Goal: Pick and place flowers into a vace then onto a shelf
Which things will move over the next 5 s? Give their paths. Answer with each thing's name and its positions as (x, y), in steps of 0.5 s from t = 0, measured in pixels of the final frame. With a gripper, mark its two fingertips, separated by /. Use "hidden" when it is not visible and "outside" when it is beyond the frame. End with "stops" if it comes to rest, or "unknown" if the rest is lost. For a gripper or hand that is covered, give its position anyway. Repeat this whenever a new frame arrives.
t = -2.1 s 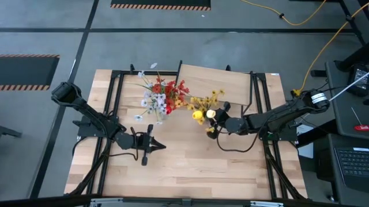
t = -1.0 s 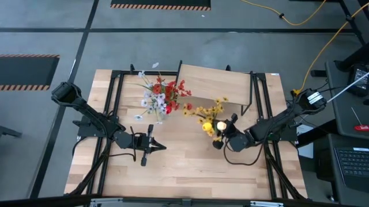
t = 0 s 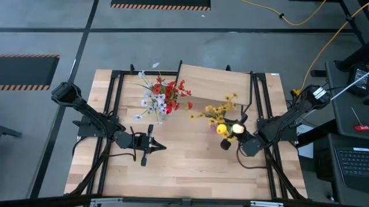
purple vase with yellow flowers: (221, 117) (225, 114) (232, 102) (235, 92) (239, 77) (240, 70) (241, 66) (240, 66) stops
robot's right gripper: (217, 123)/(220, 120) (221, 119)/(224, 116) (226, 107)/(229, 103) (228, 95)/(232, 91) (234, 85)/(239, 83) (238, 80)/(242, 78) (239, 79)/(244, 78) (237, 79)/(243, 78) (236, 80)/(243, 78) (233, 82)/(240, 78) (234, 81)/(240, 79)

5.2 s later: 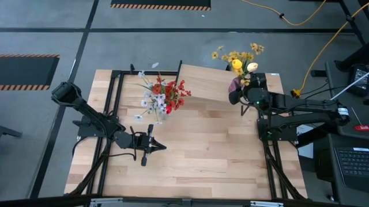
robot's left gripper: (167, 148)/(166, 148) (166, 148)/(166, 148) (166, 148)/(166, 148) (166, 148)/(166, 148) (166, 144)/(166, 144) (166, 136)/(166, 138) (162, 123)/(165, 132) (158, 111)/(164, 118) (160, 109)/(166, 115) (161, 107)/(167, 112) (166, 108)/(169, 111)
robot's right gripper: (234, 82)/(240, 79) (231, 86)/(240, 80) (232, 86)/(240, 80) (230, 95)/(236, 87) (226, 111)/(226, 110) (214, 138)/(214, 137) (210, 142)/(210, 141) (208, 138)/(208, 138) stops

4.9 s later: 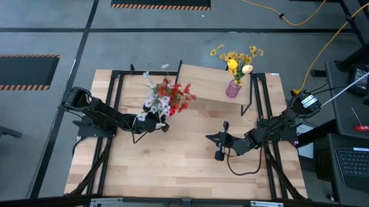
glass vase with red and white flowers: (167, 101) (170, 107) (173, 110) (179, 97) (182, 74) (191, 61) (191, 56) (193, 55) (196, 55) stops
robot's left gripper: (166, 109)/(169, 112) (168, 111)/(170, 114) (174, 117)/(176, 121) (181, 103)/(183, 107) (185, 86)/(187, 89) (190, 76)/(192, 79) (188, 72)/(191, 75) (190, 71)/(193, 74) (189, 72)/(194, 78) (186, 74)/(191, 81) (178, 95)/(180, 100)

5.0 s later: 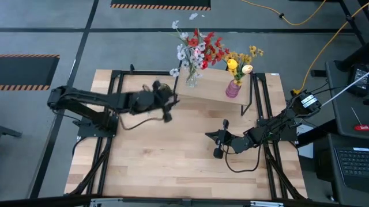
robot's left gripper: (179, 92)/(181, 98) (164, 119)/(164, 119) (153, 119)/(153, 119) (149, 118)/(149, 118) (146, 112)/(146, 112) (146, 107)/(146, 107) stops
robot's right gripper: (205, 135)/(205, 134) (203, 139)/(203, 138) (202, 131)/(202, 130) (214, 120)/(214, 119) (225, 121)/(225, 121) (231, 122)/(231, 122) (232, 122)/(232, 122) (232, 122)/(232, 122) (233, 127)/(233, 126) stops

